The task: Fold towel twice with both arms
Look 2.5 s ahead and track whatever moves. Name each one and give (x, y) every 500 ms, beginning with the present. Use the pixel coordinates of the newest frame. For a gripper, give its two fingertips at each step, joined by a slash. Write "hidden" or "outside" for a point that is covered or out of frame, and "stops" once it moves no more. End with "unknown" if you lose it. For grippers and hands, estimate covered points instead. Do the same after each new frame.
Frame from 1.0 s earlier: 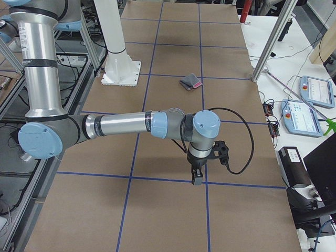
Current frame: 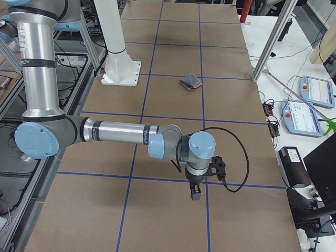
robot's right gripper: (190, 175)/(193, 195) (193, 169)/(196, 189) (197, 164)/(199, 183) (196, 164)/(198, 183) (194, 166)/(196, 184) (193, 167)/(194, 186)

